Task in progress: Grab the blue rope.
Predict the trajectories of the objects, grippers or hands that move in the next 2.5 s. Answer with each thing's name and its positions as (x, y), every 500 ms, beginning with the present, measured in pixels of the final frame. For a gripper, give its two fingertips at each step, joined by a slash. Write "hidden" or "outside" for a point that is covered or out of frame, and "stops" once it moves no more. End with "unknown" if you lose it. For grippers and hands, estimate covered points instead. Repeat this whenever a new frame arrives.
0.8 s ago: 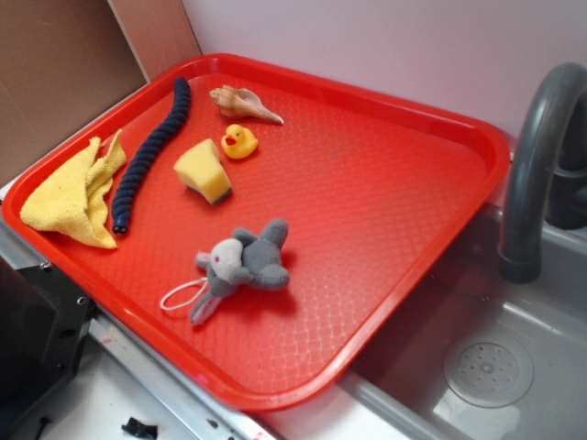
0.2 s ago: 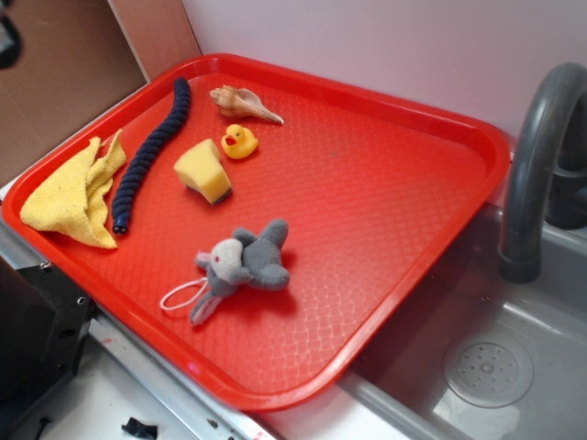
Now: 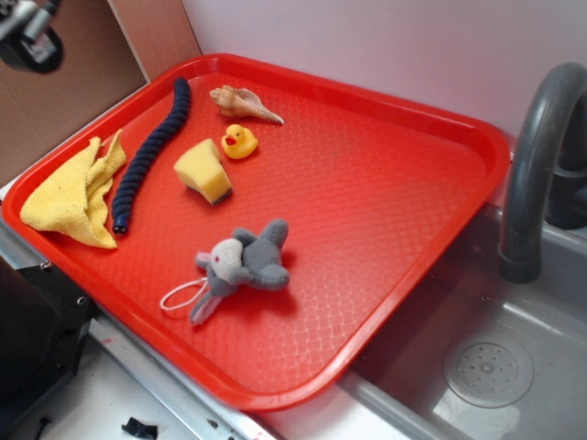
robot's right gripper: outside/(50, 52) (63, 71)/(118, 76) (116, 111)/(163, 114) (149, 142)/(192, 146) (160, 144)/(192, 149) (160, 145)/(178, 149)

